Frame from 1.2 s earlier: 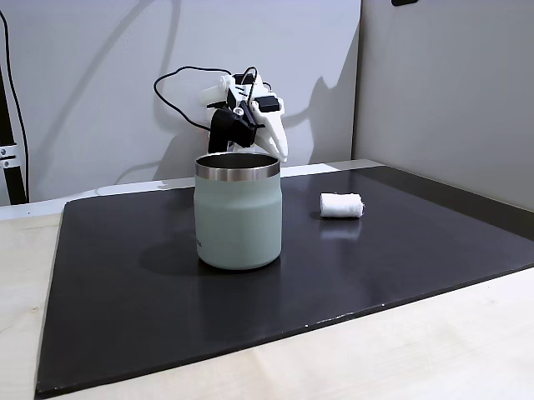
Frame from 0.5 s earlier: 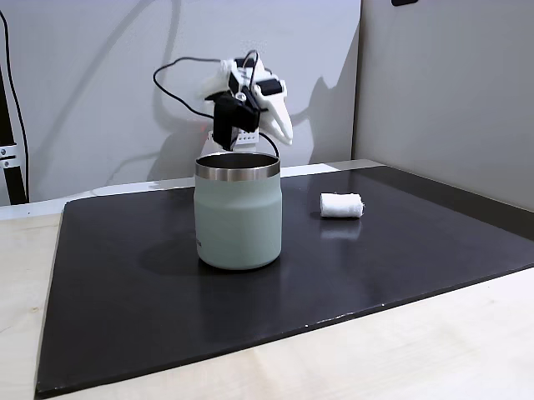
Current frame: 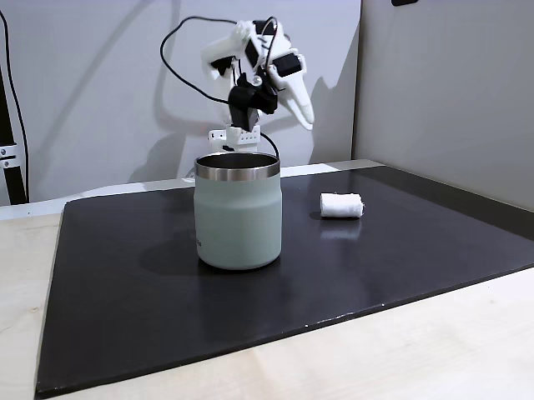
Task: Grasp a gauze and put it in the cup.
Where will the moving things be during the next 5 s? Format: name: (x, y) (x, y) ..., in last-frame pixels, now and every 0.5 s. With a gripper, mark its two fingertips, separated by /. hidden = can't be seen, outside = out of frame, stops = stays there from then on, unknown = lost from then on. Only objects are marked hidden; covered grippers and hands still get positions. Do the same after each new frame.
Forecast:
white gauze roll: (341, 205) (341, 205) (341, 205) (341, 205) (340, 201) (341, 184) (329, 129) (266, 94) (257, 114) (241, 129) hidden
white robot gripper: (312, 123)/(310, 129) (326, 149)/(324, 149) (337, 178)/(335, 174) (344, 212)/(340, 207) (343, 214)/(341, 209) (344, 198)/(342, 193) (331, 142)/(330, 139) (266, 103)/(270, 107) (257, 125)/(262, 126) (241, 140)/(248, 142) (212, 122)/(243, 146)

